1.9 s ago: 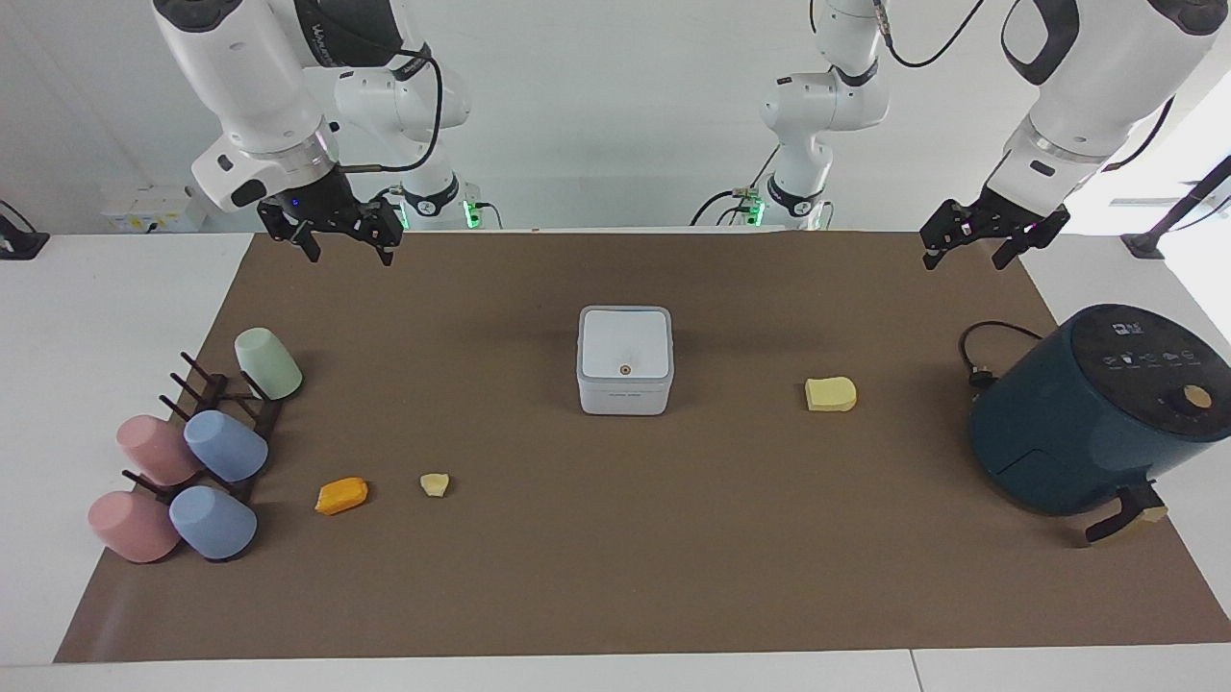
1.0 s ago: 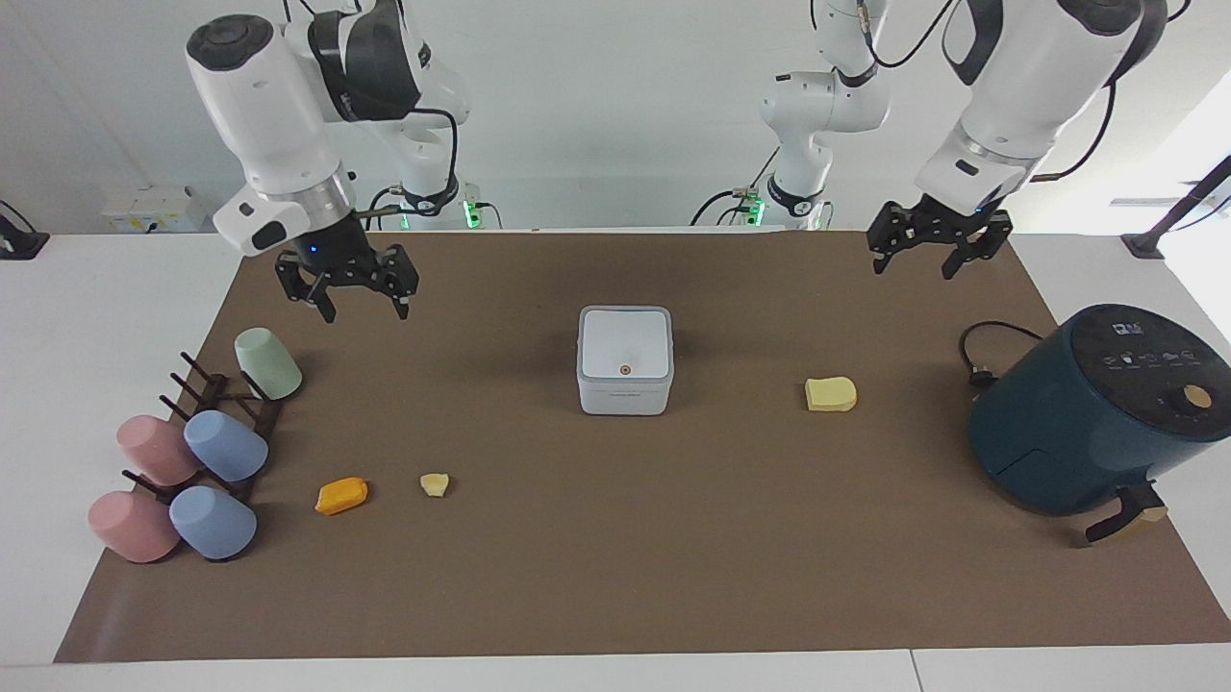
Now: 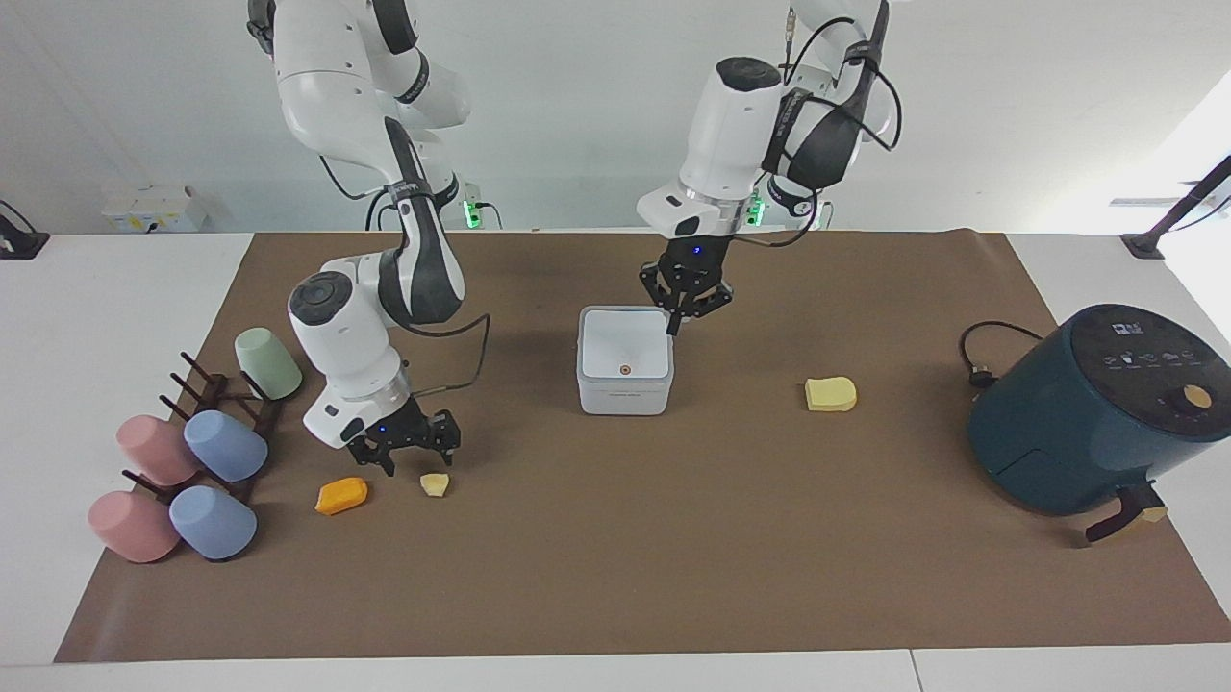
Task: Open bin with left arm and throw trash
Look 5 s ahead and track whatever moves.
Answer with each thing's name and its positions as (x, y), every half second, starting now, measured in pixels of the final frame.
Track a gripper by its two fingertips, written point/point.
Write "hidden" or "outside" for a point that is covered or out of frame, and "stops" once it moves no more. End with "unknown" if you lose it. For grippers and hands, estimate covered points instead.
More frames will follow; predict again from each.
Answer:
small pale yellow scrap: (435, 484) (435, 484) (436, 483) (433, 466) (496, 397) (609, 340) (618, 327) (612, 325) (611, 325) (613, 326) (617, 333)
robot's left gripper: (674, 332)/(674, 332) (624, 366)/(625, 366) (624, 369)/(625, 369) (692, 325)/(692, 325) (789, 321)/(817, 319) (862, 309)/(922, 307) (919, 267)/(984, 265) (908, 314)/(972, 313) (860, 377)/(917, 377) (825, 395)/(877, 396) (818, 399)/(851, 400)
robot's right gripper: (393, 472)/(446, 463) (420, 490)/(467, 480) (424, 493)/(457, 486) (431, 475)/(437, 474) (487, 399)/(492, 399) (622, 334)/(627, 334) (620, 340)/(646, 343) (605, 325)/(660, 332) stops

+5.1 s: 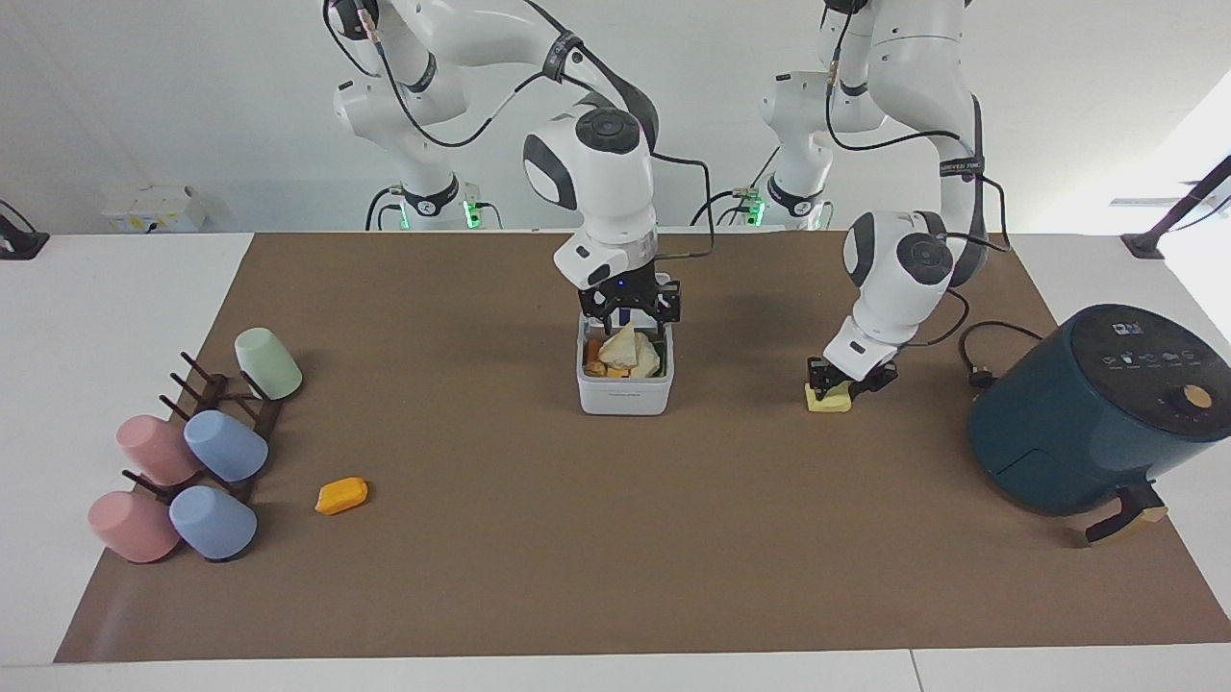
yellow sponge-like chunk: (829, 396) (837, 381) (791, 356) (662, 339) (622, 354) (623, 364) stops
orange chunk: (342, 496) (342, 496) (342, 496) (342, 496) (342, 496) (342, 496) (342, 496) (341, 495) (380, 469) (498, 396) (600, 357)
robot's left gripper: (820, 399)/(849, 400) (839, 390)/(842, 390) (814, 354)/(818, 354) (668, 340)/(672, 340) (620, 339)/(636, 341) (623, 328)/(675, 330) (739, 301)/(795, 304) (867, 288)/(927, 292) (940, 256)/(1004, 258) (938, 248)/(1002, 250) (937, 247)/(1001, 249)
robot's right gripper: (610, 334)/(658, 336) (507, 392)/(568, 382) (372, 452)/(428, 416) (337, 486)/(356, 433) (350, 513)/(358, 463) (360, 520)/(362, 472) (359, 523)/(359, 477) (359, 513)/(359, 488) (381, 493)/(388, 470) (494, 410)/(512, 392) (598, 369)/(622, 362)

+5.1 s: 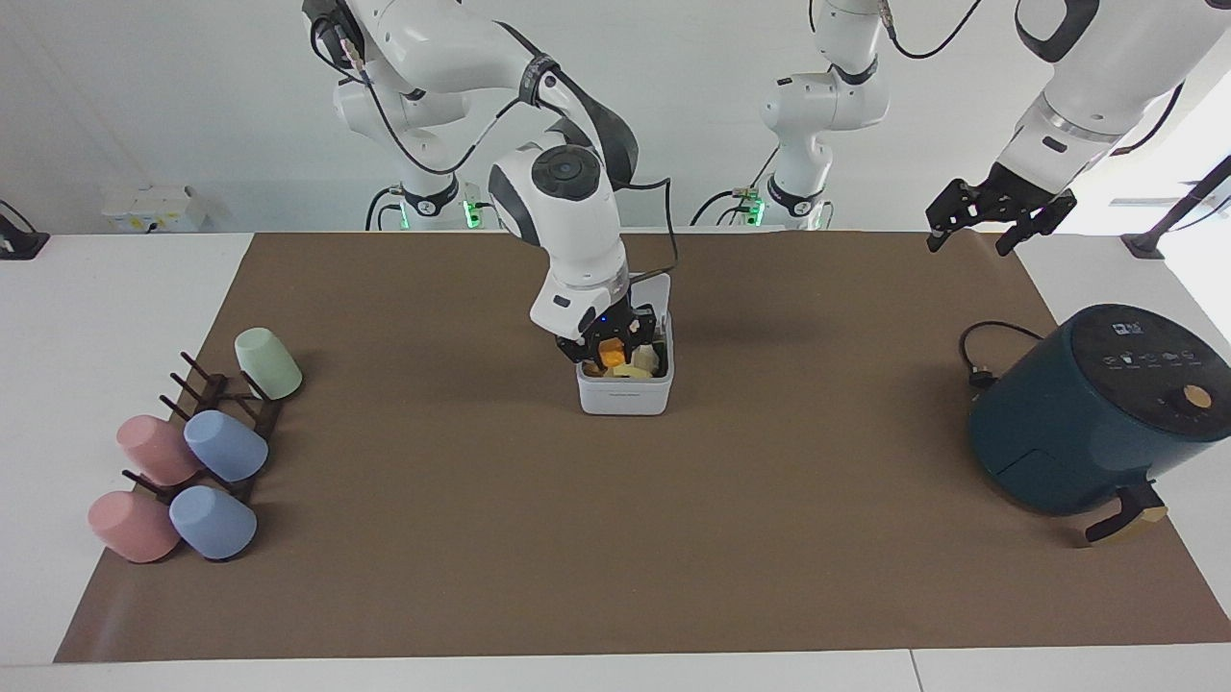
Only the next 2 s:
orange chunk: (612, 354) (630, 356) (648, 358) stops
robot's right gripper: (602, 369)/(627, 363) (608, 367)/(646, 365) (577, 350)/(635, 350) (453, 311)/(517, 320) (250, 250)/(319, 256)

